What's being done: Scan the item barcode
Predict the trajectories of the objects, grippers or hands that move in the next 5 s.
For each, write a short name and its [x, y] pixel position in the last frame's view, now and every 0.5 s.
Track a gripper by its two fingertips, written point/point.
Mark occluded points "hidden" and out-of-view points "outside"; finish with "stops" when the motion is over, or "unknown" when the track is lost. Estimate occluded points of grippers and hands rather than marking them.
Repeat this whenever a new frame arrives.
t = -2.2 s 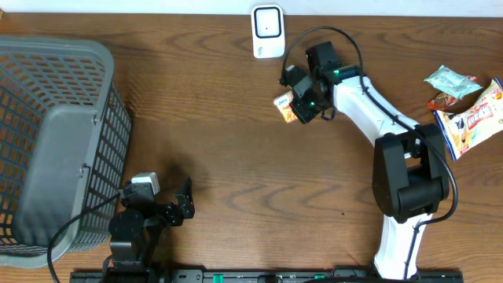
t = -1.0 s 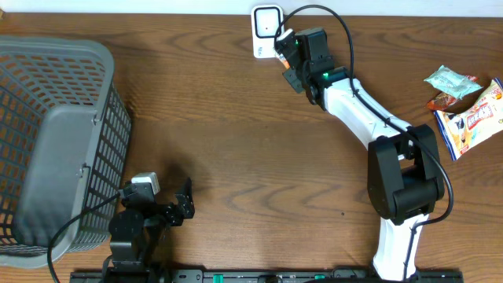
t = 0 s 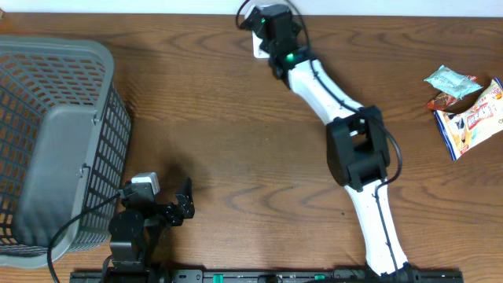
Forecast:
robot's right gripper: [277, 22]/[277, 22] [289, 27]/[289, 27] [401, 40]/[401, 40] [472, 84]/[475, 84] [468, 90]/[472, 91] [454, 91]/[483, 99] [456, 37]/[501, 52] outside [341, 13]/[389, 13] [408, 33]/[473, 33] [452, 133]/outside

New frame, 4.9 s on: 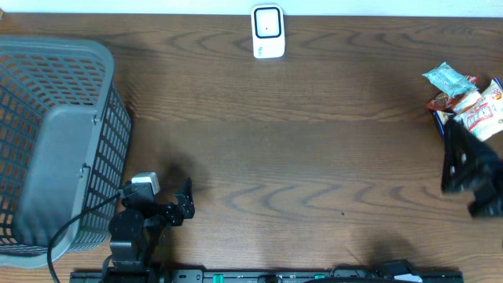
robot's left gripper: [152, 182]/[188, 181] [152, 182]/[188, 181] [152, 182]/[188, 181] [152, 182]/[188, 181] [152, 182]/[188, 181] [152, 182]/[188, 181] [152, 182]/[188, 181] [152, 182]/[188, 181] [152, 182]/[188, 181] [152, 182]/[188, 181] [135, 161]/[173, 157]
robot's right gripper: [450, 119]/outside [446, 158]/outside [444, 163]/outside [438, 123]/outside [401, 140]/[451, 142] [402, 145]/[445, 155] [403, 152]/[442, 169] [398, 154]/[437, 171] [387, 154]/[428, 166] stops

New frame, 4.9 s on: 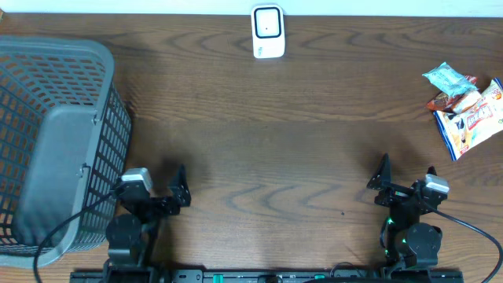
robot's left gripper: [143, 168]/[180, 165] [130, 163]/[170, 158] [128, 163]/[168, 159] [130, 162]/[172, 160] stops

